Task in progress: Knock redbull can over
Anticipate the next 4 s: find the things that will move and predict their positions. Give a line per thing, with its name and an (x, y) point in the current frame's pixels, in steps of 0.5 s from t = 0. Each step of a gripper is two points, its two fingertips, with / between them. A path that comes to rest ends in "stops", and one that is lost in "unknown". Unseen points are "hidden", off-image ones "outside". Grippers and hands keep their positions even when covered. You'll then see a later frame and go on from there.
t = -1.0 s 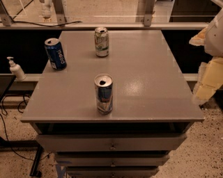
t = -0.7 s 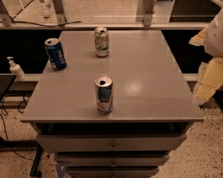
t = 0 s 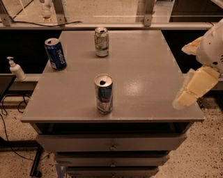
Red Bull can: (104, 94) (104, 94) (104, 94) (104, 94) (104, 94) (103, 92) (102, 87) (99, 78) (96, 76)
robot gripper: (176, 106)/(183, 49) (153, 114)/(162, 61) (132, 119)/(141, 70) (117, 114)/(131, 69) (101, 109)/(121, 69) (91, 104)/(114, 67) (90, 94)/(111, 60) (98, 79)/(117, 44) (111, 73)/(127, 37)

